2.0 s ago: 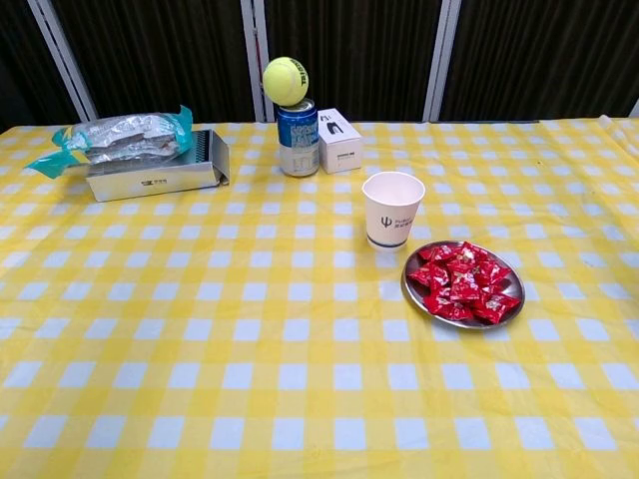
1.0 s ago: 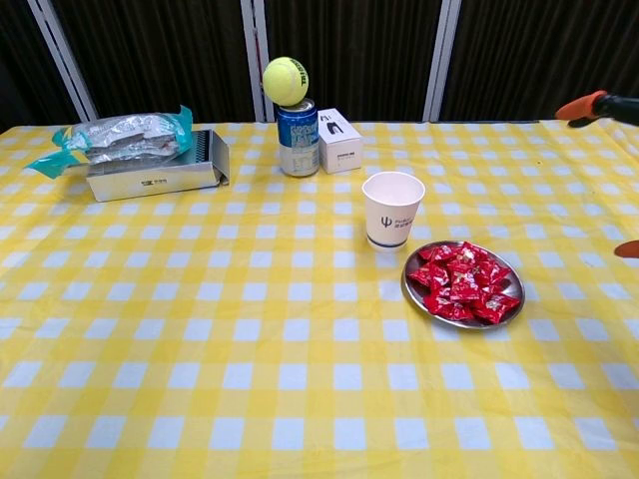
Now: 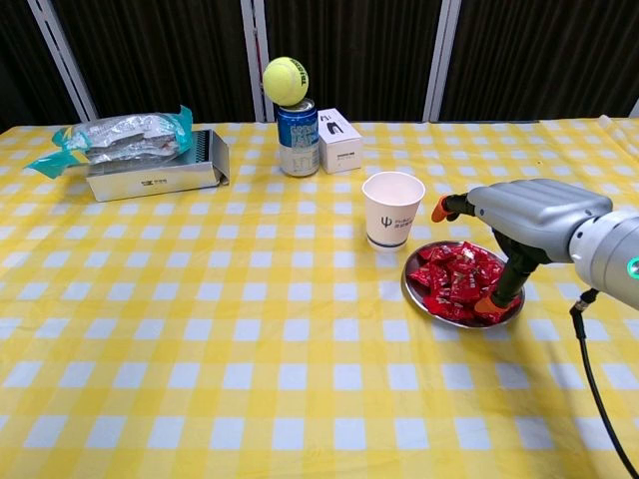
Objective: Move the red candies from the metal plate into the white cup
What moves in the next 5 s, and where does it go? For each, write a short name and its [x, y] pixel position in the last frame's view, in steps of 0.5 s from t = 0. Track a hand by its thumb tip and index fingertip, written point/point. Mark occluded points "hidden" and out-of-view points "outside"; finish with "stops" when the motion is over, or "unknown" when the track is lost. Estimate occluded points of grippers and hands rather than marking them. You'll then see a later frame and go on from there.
red candy: [438, 254] [438, 254] [439, 257] [444, 268] [465, 279] [461, 268] [456, 235] [445, 188] [411, 157] [395, 164] [393, 163]
red candy: [490, 273] [490, 273] [491, 274] [494, 276] [513, 280] stops
red candy: [460, 266] [460, 266] [460, 267] [461, 272] [471, 280] [467, 276] stops
red candy: [464, 286] [464, 286] [464, 287] [464, 292] [473, 298] [476, 295] [467, 300] stops
red candy: [454, 310] [454, 310] [454, 311] [454, 311] [467, 304] [469, 297] [464, 302] stops
red candy: [497, 306] [497, 306] [499, 306] [507, 306] [525, 299] stops
red candy: [470, 254] [470, 254] [471, 255] [473, 260] [486, 267] stops
five-fingered robot hand: [476, 307]/[435, 220] [477, 312]/[441, 237] [472, 314]/[439, 245] [470, 318]/[441, 262] [461, 299]/[459, 272] [455, 281]/[457, 262] [449, 249]/[454, 231] [439, 203]/[445, 183] [406, 171]/[411, 152] [391, 178]/[395, 161] [391, 175]/[389, 160]

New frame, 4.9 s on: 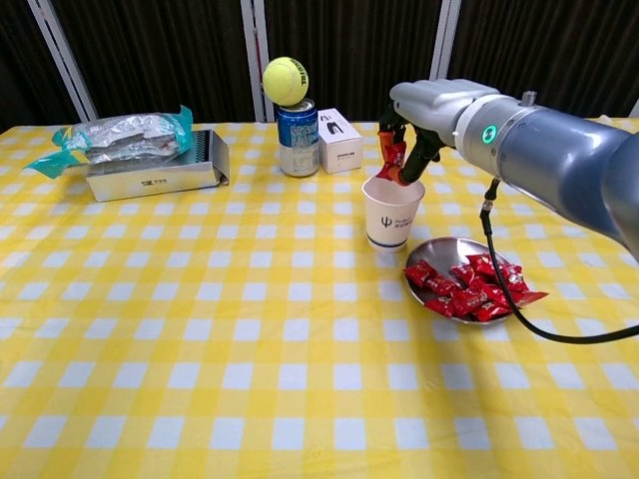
red candy: [510, 277] [510, 277] [510, 277] [510, 277] [510, 277] [510, 277] [504, 283] [493, 275] [471, 188] [417, 169] [398, 187]
red candy: [465, 275] [465, 275] [465, 275] [465, 275] [465, 275] [465, 275] [455, 270] stops
red candy: [521, 298] [521, 298] [521, 298] [521, 298] [520, 298] [519, 298] [514, 291] [509, 287] stops
five-fingered robot hand: [390, 175]/[389, 162] [395, 174]/[387, 154] [428, 194]/[409, 156] [494, 253]/[460, 188] [529, 301]/[487, 226] [525, 315]/[491, 259] [501, 299]/[503, 276] [485, 285]/[497, 270] [466, 200]/[478, 184] [414, 181]/[424, 165] [396, 187]/[396, 171]

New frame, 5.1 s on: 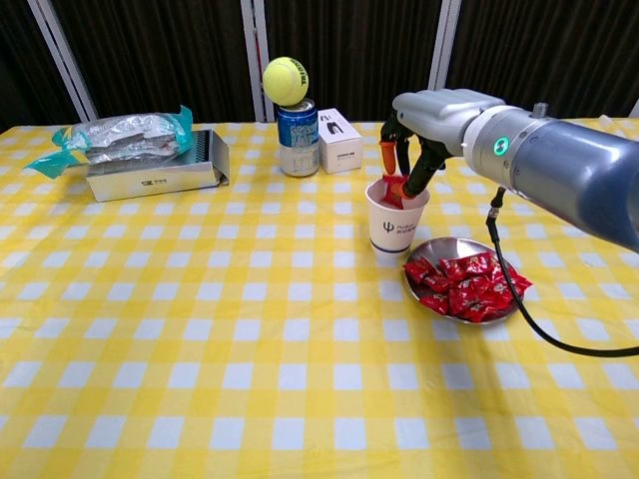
red candy: [453, 268] [453, 268] [453, 268] [453, 268] [453, 268] [452, 268] [448, 275] [442, 273] [437, 246] [437, 192] [397, 171]
red candy: [471, 288] [471, 288] [471, 288] [471, 288] [471, 288] [472, 287] [475, 286] [466, 280] [461, 251] [462, 196] [422, 175]
red candy: [495, 295] [495, 295] [495, 295] [495, 295] [495, 295] [493, 294] [491, 295] [482, 291] [473, 267] [471, 213] [434, 192]
red candy: [459, 300] [459, 300] [459, 300] [459, 300] [459, 300] [459, 298] [460, 296] [452, 293] [455, 274] [459, 266] [459, 266]
red candy: [477, 311] [477, 311] [477, 311] [477, 311] [477, 311] [475, 311] [475, 307] [472, 298] [469, 304] stops
red candy: [512, 283] [512, 283] [512, 283] [512, 283] [512, 283] [513, 284] [514, 290] [507, 296] stops
red candy: [437, 282] [437, 282] [437, 282] [437, 282] [437, 282] [437, 281] [431, 281] [423, 279] stops
five-fingered robot hand: [392, 189]/[390, 173] [404, 179]/[390, 149] [476, 228]/[438, 157] [491, 273]/[452, 194] [485, 301]/[449, 227] [480, 310]/[447, 242] [475, 306]/[459, 266] [466, 292]/[462, 275] [453, 262]/[458, 247] [456, 207]/[461, 192] [416, 184]/[421, 170]

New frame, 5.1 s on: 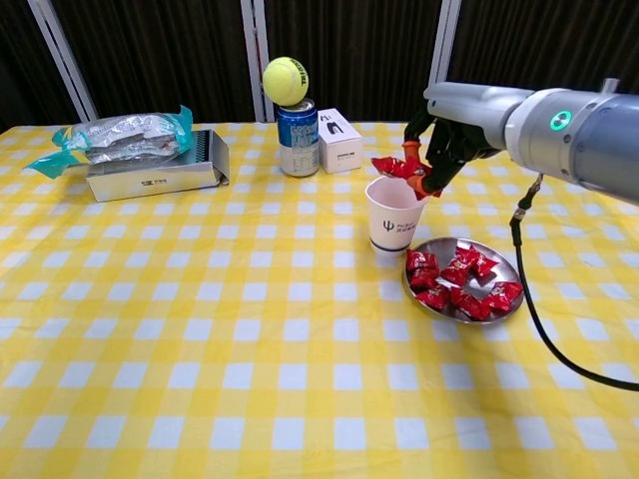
red candy: [389, 167] [365, 170] [361, 179] [365, 170] [374, 172] [373, 180] hidden hidden hidden hidden hidden
red candy: [413, 171] [388, 175] [383, 184] [388, 175] [397, 174] [403, 173] [405, 170] [400, 191] [398, 201] stops
red candy: [426, 188] [402, 191] [398, 198] [402, 192] [412, 192] [420, 191] [417, 190] [406, 199] [402, 203] stops
five-fingered robot hand: [408, 180]/[413, 166] [382, 182]/[387, 171] [376, 191]/[382, 180] [381, 182]/[387, 172] [391, 183]/[396, 173] [398, 181]/[400, 174] [399, 175]/[394, 180] [388, 187]/[382, 166] [386, 190]/[376, 151] [453, 223]/[430, 174] [504, 275]/[476, 219]

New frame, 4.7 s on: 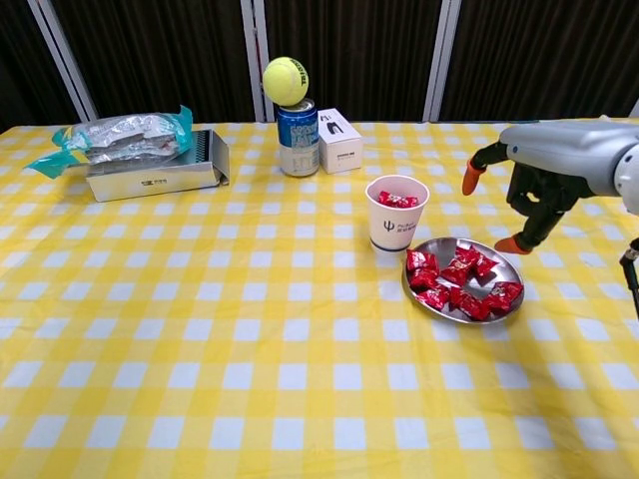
red candy: [459, 266] [459, 266] [459, 266] [456, 277] [455, 280] [466, 281] [462, 247] [444, 190] [427, 162] [413, 182] [403, 186]
red candy: [469, 304] [469, 304] [469, 304] [467, 304] [465, 304] [458, 296] [449, 261] [432, 203] [416, 175] [404, 194] [400, 199]
five-fingered robot hand: [496, 246]/[467, 194] [509, 294]/[481, 236] [487, 294]/[463, 235] [479, 301]/[462, 254] [474, 303]/[460, 260] [466, 293]/[471, 276] [463, 259]/[469, 242] [445, 201]/[452, 184] [427, 172]/[435, 156] [415, 187]/[416, 177] [412, 183]/[402, 174]

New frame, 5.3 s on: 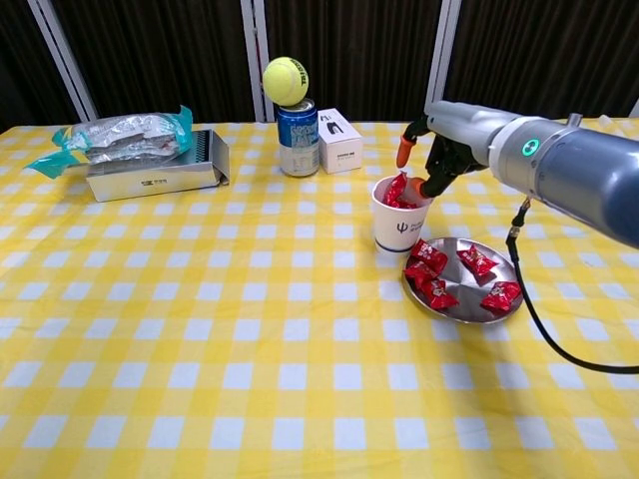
red candy: [502, 296] [502, 296] [502, 296] [502, 296] [501, 295] [501, 292] [496, 282] [483, 261] [448, 186] [417, 175] [403, 189]
five-fingered robot hand: [412, 183]/[400, 166] [430, 197]/[416, 172] [482, 277]/[465, 235] [495, 297]/[479, 259] [488, 302]/[479, 268] [491, 303]/[488, 278] [487, 293]/[488, 277] [474, 271]/[475, 256] [439, 196]/[440, 182] [409, 185]/[409, 171] [398, 201]/[393, 185]

